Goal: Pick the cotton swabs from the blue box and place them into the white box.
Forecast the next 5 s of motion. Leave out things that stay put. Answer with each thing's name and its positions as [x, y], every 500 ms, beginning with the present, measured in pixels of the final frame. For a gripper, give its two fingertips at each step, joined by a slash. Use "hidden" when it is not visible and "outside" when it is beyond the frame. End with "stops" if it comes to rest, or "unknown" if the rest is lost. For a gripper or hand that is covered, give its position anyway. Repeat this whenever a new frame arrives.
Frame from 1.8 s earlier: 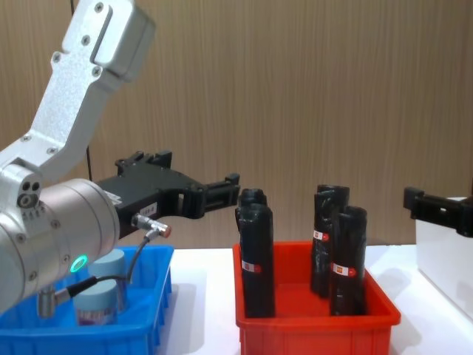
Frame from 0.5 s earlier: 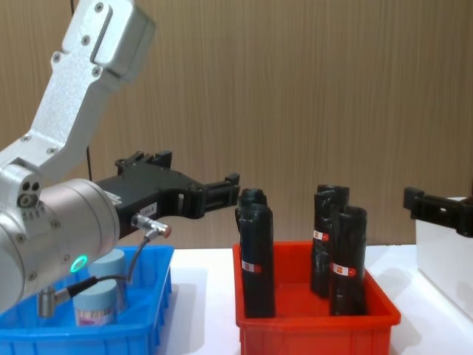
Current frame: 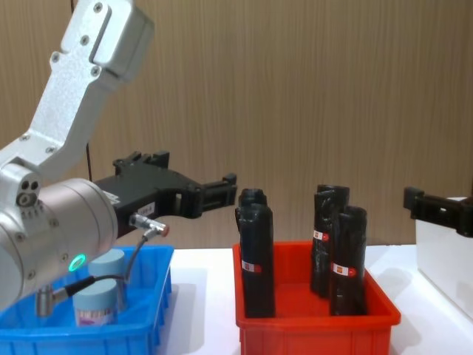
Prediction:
clear jar with blue lid: [96, 310] [96, 310] [96, 310] [96, 310] [96, 310] [96, 310] [96, 310] [97, 308] [99, 304] [124, 265] [156, 217]
left gripper: [163, 162]/[231, 189] [122, 181]/[189, 201] [88, 201]/[153, 214] [81, 224]/[141, 231] [85, 245]/[143, 250] [82, 266]/[138, 269] [72, 283]/[125, 287] [78, 289]/[121, 296] [83, 284]/[119, 290] [109, 241]/[144, 248] [142, 189]/[175, 196]

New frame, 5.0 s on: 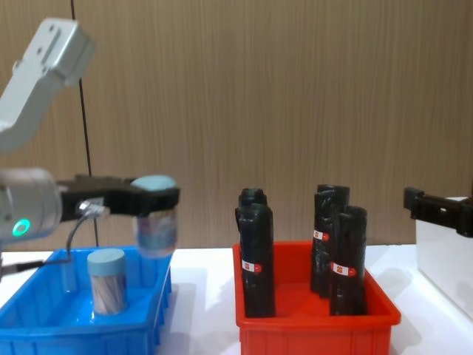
clear jar with blue lid: [156, 217] [219, 189] [282, 168] [300, 162] [317, 156] [335, 150] [335, 149] [335, 149] [336, 149] [333, 148] [327, 143]
left gripper: [142, 189]/[175, 196] [210, 160]/[237, 165] [279, 138]/[299, 141] [298, 131]/[318, 133] [317, 125]/[337, 125] [336, 118]/[356, 117] [337, 118]/[357, 117] [338, 118]/[358, 116] [338, 118]/[358, 116] [338, 118]/[358, 116] [332, 117]/[361, 116]
right gripper: [409, 198]/[472, 186] [409, 198]/[472, 186] [409, 198]/[472, 186] [393, 199]/[456, 185] [378, 201]/[440, 184] [363, 202]/[423, 183] [350, 190]/[407, 176] [337, 178]/[391, 169] [322, 171]/[372, 164] [313, 166]/[349, 161] [303, 160]/[331, 156]

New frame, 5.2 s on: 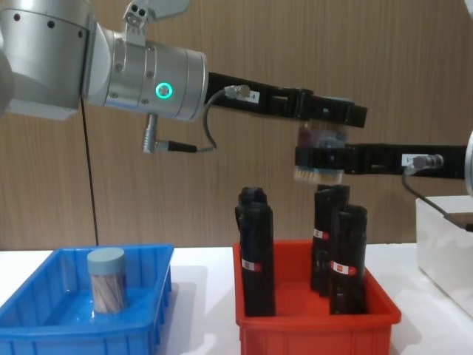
clear jar with blue lid: [324, 141] [324, 137] [345, 163] [412, 179] [472, 177] hidden hidden hidden hidden hidden hidden
left gripper: [328, 117]/[363, 116] [321, 117]/[364, 116] [321, 117]/[364, 116] [321, 117]/[364, 116] [321, 117]/[364, 116] [321, 117]/[364, 116] [321, 117]/[364, 116] [320, 118]/[362, 117] [318, 119]/[361, 119] [310, 124]/[354, 126] [276, 145]/[325, 155]
right gripper: [299, 157]/[325, 153] [300, 153]/[326, 150] [324, 180]/[351, 175] [389, 195]/[418, 190] [469, 194]/[472, 189] outside outside outside outside outside outside

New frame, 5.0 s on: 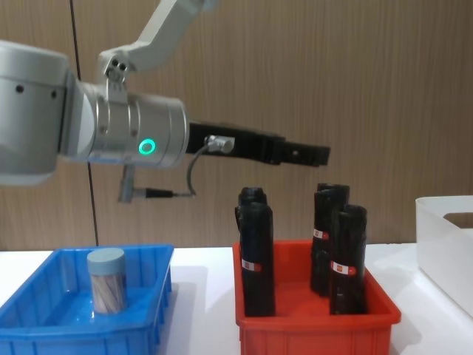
left gripper: [276, 145]/[325, 155] [243, 154]/[297, 173] [210, 160]/[270, 185] [180, 162]/[246, 189] [166, 162]/[234, 189] stops
right gripper: outside [449, 216]/[472, 205] [430, 209]/[472, 197] [412, 201]/[472, 189] [409, 198]/[472, 186] [407, 201]/[471, 189] [400, 210]/[460, 197] [379, 209]/[430, 199] [349, 205]/[395, 197] [332, 206]/[374, 200] [324, 205]/[363, 199]

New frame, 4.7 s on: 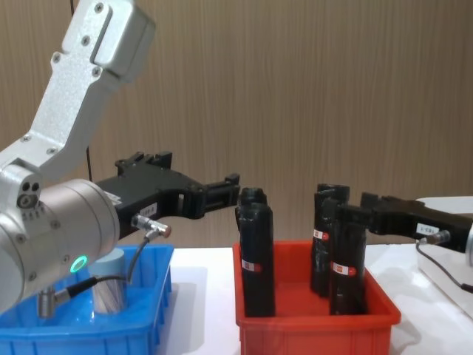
black garbage bag roll: [348, 266] [349, 266] [350, 267] [349, 266] [347, 266] [347, 266] [347, 266] [347, 266] [347, 264] [348, 261] [351, 248]
right gripper: [325, 207]/[365, 200] [323, 204]/[361, 198] [320, 201]/[357, 195] [320, 198]/[357, 191] [325, 195]/[362, 187] [324, 205]/[361, 197] [323, 213]/[360, 204] [323, 217]/[358, 208] [323, 224]/[354, 216] [324, 226]/[353, 219] [329, 217]/[356, 211]

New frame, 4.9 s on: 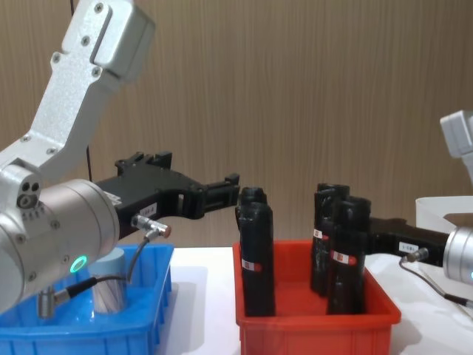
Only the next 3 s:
black garbage bag roll: [348, 258] [365, 206] [382, 154] hidden hidden hidden hidden
right gripper: [325, 228]/[353, 222] [342, 173]/[371, 168] [359, 118]/[389, 113] outside outside outside outside

